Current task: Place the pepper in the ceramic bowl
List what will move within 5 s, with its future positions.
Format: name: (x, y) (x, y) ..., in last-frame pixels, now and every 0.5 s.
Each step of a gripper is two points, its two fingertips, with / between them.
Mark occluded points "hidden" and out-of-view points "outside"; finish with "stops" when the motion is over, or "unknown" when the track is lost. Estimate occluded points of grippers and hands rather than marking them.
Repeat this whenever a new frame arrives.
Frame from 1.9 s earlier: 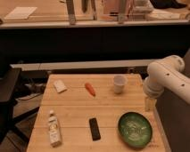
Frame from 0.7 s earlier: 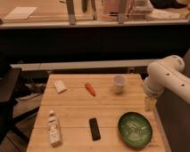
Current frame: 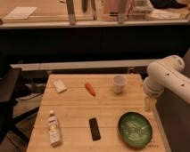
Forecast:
robot's right gripper: (147, 110)/(141, 89) (135, 106)/(129, 86) (129, 102)/(122, 82) (123, 99)/(115, 80) (117, 95)/(107, 77) (111, 93)/(101, 76) (107, 92)/(97, 76) (104, 91)/(94, 76) (102, 92)/(91, 77) (101, 92)/(89, 78) (98, 92)/(87, 79)

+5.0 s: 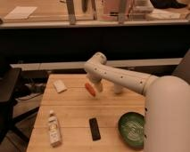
orange-red pepper: (90, 89) (90, 89) (90, 89) (90, 89) (90, 89) (90, 90) (90, 90) (91, 89) (93, 87) (93, 87) (95, 86)
robot's right gripper: (98, 92)/(87, 79) (97, 92)/(85, 80) (95, 93)/(83, 82) (93, 94)/(82, 83) (91, 95)/(80, 84) (90, 96)/(79, 85) (89, 96)/(79, 86) (86, 93)/(82, 89) (86, 90)/(84, 89) (88, 92)/(83, 87) (87, 90)/(85, 88)

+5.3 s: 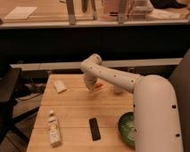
orange-red pepper: (96, 86) (96, 87) (98, 88) (99, 88) (101, 88) (102, 87) (104, 87) (106, 86) (109, 86) (112, 87) (115, 89)
translucent plastic cup: (119, 84) (119, 84) (119, 84) (119, 84) (119, 84) (119, 84) (119, 84) (120, 84) (121, 83) (123, 83) (124, 83)
robot's right gripper: (88, 90)/(87, 89) (88, 90)/(87, 89) (89, 91)/(88, 90) (91, 91)/(90, 90) (93, 90)/(92, 89) (95, 90)/(94, 89) (96, 89)/(95, 88) (98, 88)/(97, 87) (101, 88)/(100, 87) (107, 89)/(106, 87) (109, 91)/(109, 89)

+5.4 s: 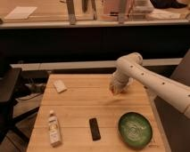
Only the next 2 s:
orange-red pepper: (118, 90) (123, 94) (126, 98) (129, 102) (131, 104)
robot's right gripper: (112, 92)/(110, 91) (117, 95)/(116, 94) (122, 101)/(121, 99) (125, 105)/(124, 103) (126, 108)/(125, 106)

